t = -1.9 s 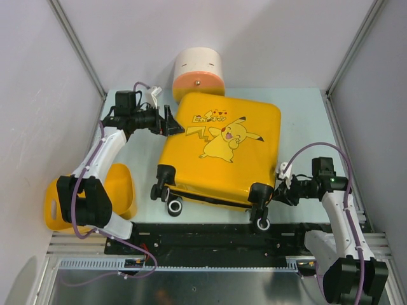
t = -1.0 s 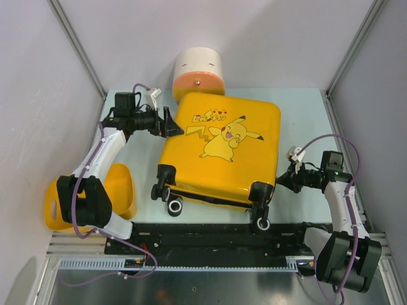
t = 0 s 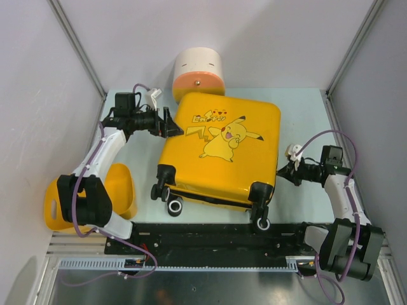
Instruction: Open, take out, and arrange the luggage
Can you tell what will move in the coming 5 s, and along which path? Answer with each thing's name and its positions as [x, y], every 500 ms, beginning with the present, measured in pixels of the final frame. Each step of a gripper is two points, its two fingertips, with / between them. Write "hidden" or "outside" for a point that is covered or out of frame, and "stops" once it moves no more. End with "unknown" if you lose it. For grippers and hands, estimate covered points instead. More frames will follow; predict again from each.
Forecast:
yellow Pikachu suitcase: [220, 154] [219, 154] [220, 154] [230, 155] [226, 152] [223, 148] [220, 147] [219, 146] [220, 146] [219, 146] [216, 151]
robot's left gripper: [172, 129]/[184, 132] [171, 124]/[183, 128] [165, 123]/[177, 124] [209, 108]/[219, 113] [174, 111]/[189, 120] [184, 181]/[193, 197] [191, 194]/[197, 213] [191, 193]/[194, 203] [189, 193]/[191, 204] [185, 186]/[187, 207] [165, 93]/[180, 110]
robot's right gripper: [276, 172]/[276, 172] [275, 155]/[275, 155] [270, 161]/[270, 161] [279, 182]/[279, 182] [269, 181]/[269, 181] [259, 184]/[259, 184] [252, 185]/[252, 185] [260, 179]/[260, 179] [292, 159]/[292, 159] [282, 145]/[282, 145] [281, 151]/[281, 151]

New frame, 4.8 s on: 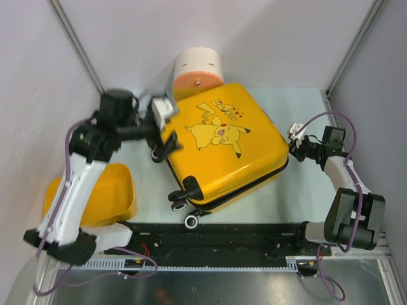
yellow Pikachu suitcase: [219, 147] [209, 157] [207, 161] [207, 161] [207, 161] [215, 160] [221, 149] [226, 144] [219, 146] [211, 151] [211, 151]
robot's left gripper: [172, 123]/[184, 146] [181, 95]/[194, 105] [211, 103]/[221, 113] [223, 113]/[231, 126] [139, 121]/[155, 123] [168, 130]/[177, 131] [177, 119]/[185, 121] [178, 115]/[185, 117] [172, 118]/[183, 123] [173, 133]/[183, 152] [149, 134]/[155, 158]
robot's right gripper: [282, 148]/[282, 148] [273, 173]/[273, 173] [270, 188]/[270, 188] [270, 179]/[270, 179] [269, 179]/[269, 179] [272, 189]/[272, 189] [277, 178]/[277, 178] [285, 155]/[285, 155] [273, 171]/[273, 171] [261, 188]/[261, 188] [261, 187]/[261, 187]

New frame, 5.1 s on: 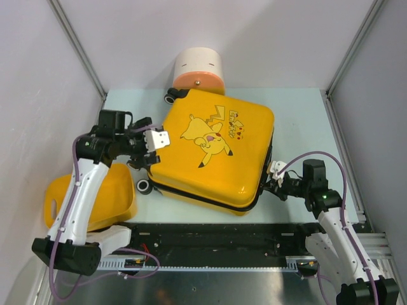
robot's left gripper: [149, 134]/[155, 158] [162, 148]/[163, 173] [140, 145]/[140, 168] [147, 160]/[144, 171] [149, 160]/[145, 170] [149, 160]/[145, 170] [143, 139]/[143, 162] [140, 126]/[148, 144] [138, 152]/[142, 176] [163, 107]/[172, 117] [181, 115]/[188, 125]
robot's right gripper: [261, 186]/[261, 186] [261, 186]/[261, 186] [261, 186]/[261, 186] [261, 186]/[261, 186] [271, 163]/[271, 163] [273, 143]/[273, 143] [271, 141]/[271, 141] [271, 142]/[271, 142] [270, 144]/[270, 144] [269, 147]/[269, 147] [272, 165]/[272, 165]

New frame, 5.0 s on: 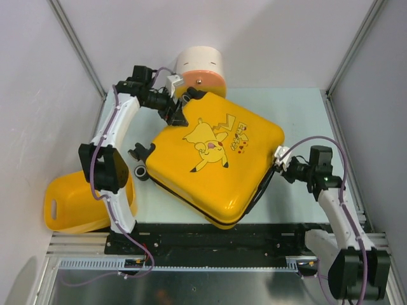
yellow Pikachu suitcase: [212, 158] [203, 160] [198, 160] [198, 160] [197, 159] [196, 159] [195, 158] [195, 157] [195, 156] [195, 159] [199, 162]
robot's left gripper: [181, 114]/[189, 125] [175, 106]/[185, 130] [220, 192]/[220, 221] [241, 211]/[244, 230] [238, 204]/[246, 221] [243, 207]/[249, 219] [232, 213]/[235, 220] [233, 196]/[245, 217] [234, 198]/[245, 213] [236, 207]/[236, 207] [231, 221]/[231, 221]
robot's right gripper: [272, 167]/[272, 167] [258, 181]/[258, 181] [252, 185]/[252, 185] [252, 184]/[252, 184] [251, 183]/[251, 183] [251, 182]/[251, 182] [252, 180]/[252, 180] [253, 179]/[253, 179] [254, 179]/[254, 179] [259, 178]/[259, 178] [273, 175]/[273, 175]

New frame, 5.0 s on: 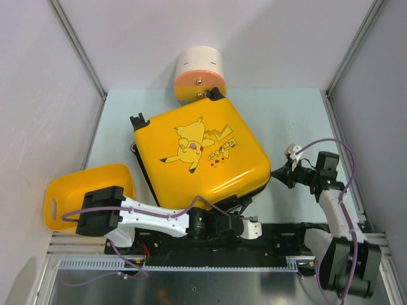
yellow Pikachu suitcase: [199, 162] [196, 163] [194, 163] [193, 163] [193, 163] [193, 163] [210, 159] [260, 153] [263, 153] stops
robot's left gripper: [231, 221]/[231, 221] [231, 222]/[231, 222] [230, 215]/[228, 232] [267, 214]/[260, 240] [229, 131]/[241, 153] [119, 139]/[136, 133] [151, 152]/[167, 148] [206, 131]/[220, 130] [207, 135]/[221, 132] [185, 144]/[199, 139] [189, 154]/[204, 149]
robot's right gripper: [272, 172]/[272, 172] [257, 163]/[257, 163] [253, 151]/[255, 146] [273, 143]/[285, 130] [268, 138]/[283, 129] [253, 140]/[268, 130] [256, 145]/[271, 136] [296, 140]/[316, 134] [298, 133]/[317, 127] stops

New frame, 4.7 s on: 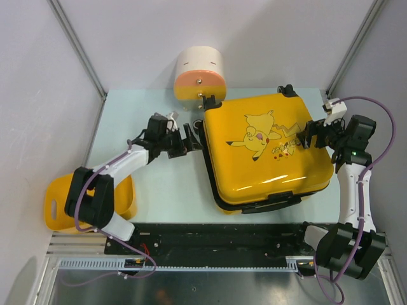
yellow Pikachu suitcase: [265, 152] [265, 152] [265, 152] [268, 149] [268, 143] [270, 139] [272, 136] stops
robot's left gripper: [187, 153]/[202, 147] [192, 155]/[208, 149] [197, 157]/[212, 151] [207, 145]/[224, 141] [231, 127]/[248, 126] [249, 114]/[265, 115] [255, 109]/[271, 109] [260, 108]/[276, 109] [264, 109]/[280, 110] [265, 107]/[281, 108] [266, 104]/[282, 105]
robot's right gripper: [298, 134]/[317, 128] [296, 136]/[315, 129] [290, 142]/[310, 133] [269, 156]/[286, 135] [277, 145]/[299, 120] [291, 141]/[318, 115] [301, 150]/[326, 125] [302, 144]/[329, 121] [308, 119]/[339, 96] [249, 82]/[276, 55] [241, 112]/[254, 82]

